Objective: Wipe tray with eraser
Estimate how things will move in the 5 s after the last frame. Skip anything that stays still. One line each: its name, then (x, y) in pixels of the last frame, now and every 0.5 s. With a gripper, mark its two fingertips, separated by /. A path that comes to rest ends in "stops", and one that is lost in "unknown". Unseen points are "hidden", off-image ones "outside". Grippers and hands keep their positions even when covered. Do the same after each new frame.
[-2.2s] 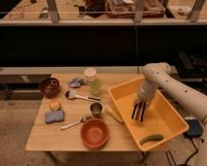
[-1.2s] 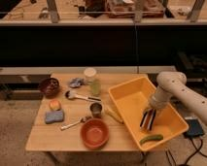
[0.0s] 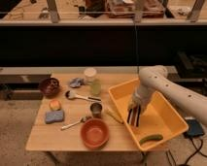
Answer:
black striped eraser: (134, 116) (137, 114) (140, 114) (143, 120) (145, 126) (141, 124) (138, 120) (136, 113) (143, 114) (149, 118) (151, 125)
robot's right gripper: (139, 113)/(126, 110) (138, 108)/(127, 105) (146, 110)/(134, 107) (149, 118)/(137, 114) (151, 124)/(139, 120) (146, 122)/(133, 119) (143, 117)/(131, 114) (142, 110)/(130, 107) (149, 111)/(137, 108) (154, 116)/(143, 112) (157, 123)/(145, 119)

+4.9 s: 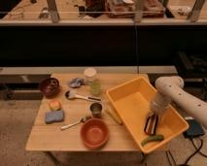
black striped eraser: (151, 124) (148, 125) (142, 120) (137, 113) (139, 110) (142, 110) (145, 116) (146, 123) (145, 126) (141, 121) (136, 115)
robot's right gripper: (157, 122)/(145, 118) (155, 125)/(142, 121) (146, 117)/(133, 115) (142, 110)/(129, 109) (141, 105)/(129, 103) (146, 109)/(134, 105) (149, 115)/(137, 112) (152, 121)/(139, 118) (149, 123)/(136, 121) (146, 118)/(133, 116) (138, 111)/(125, 110)

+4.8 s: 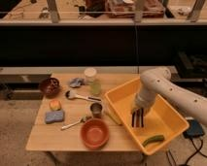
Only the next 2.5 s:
black striped eraser: (138, 118) (133, 112) (138, 112) (143, 114) (147, 120) (147, 127)
robot's right gripper: (143, 115)/(130, 113) (138, 109)/(125, 107) (141, 109)/(129, 106) (148, 113)/(136, 109) (151, 119)/(139, 115) (153, 125)/(140, 121)

